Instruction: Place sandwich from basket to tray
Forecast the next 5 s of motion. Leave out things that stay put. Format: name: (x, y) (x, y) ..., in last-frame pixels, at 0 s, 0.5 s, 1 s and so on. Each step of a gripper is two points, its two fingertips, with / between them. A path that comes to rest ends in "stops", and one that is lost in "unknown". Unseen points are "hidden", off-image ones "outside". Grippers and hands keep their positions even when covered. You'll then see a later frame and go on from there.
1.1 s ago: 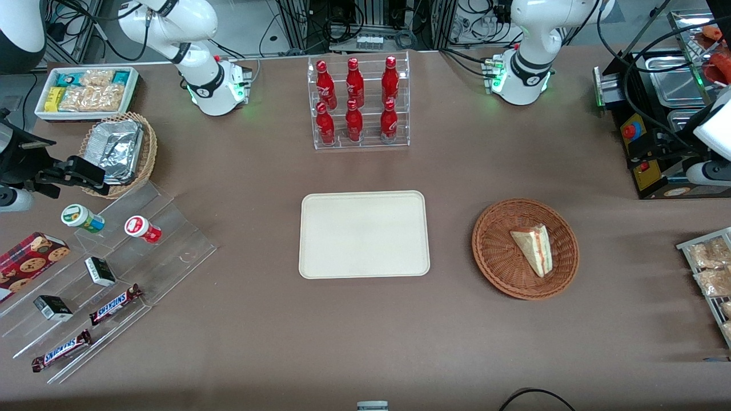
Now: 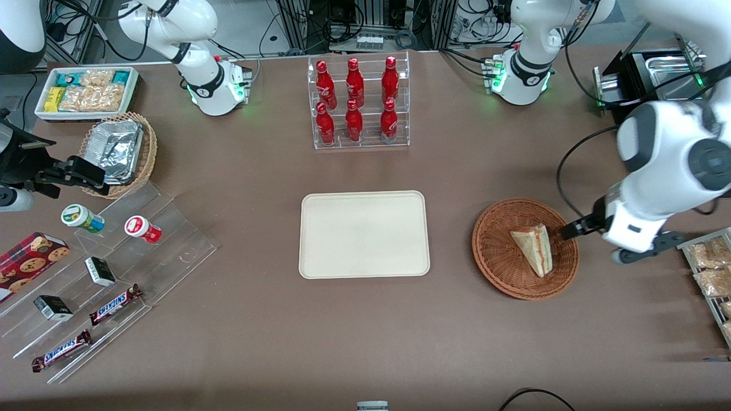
wrapped triangular sandwich: (533, 249) (533, 249) (534, 250) (536, 247) (527, 236) (472, 233) (400, 243) (372, 245) (365, 244) stops
gripper: (564, 237)/(597, 223) (532, 251)/(560, 236) (523, 248)/(549, 234) (530, 242)/(540, 238) (535, 222)/(541, 220) (464, 216)/(470, 215) (384, 227)/(390, 226) (369, 237)/(375, 236) (360, 234)/(368, 233) (348, 237)/(380, 234) (424, 228)/(464, 216)

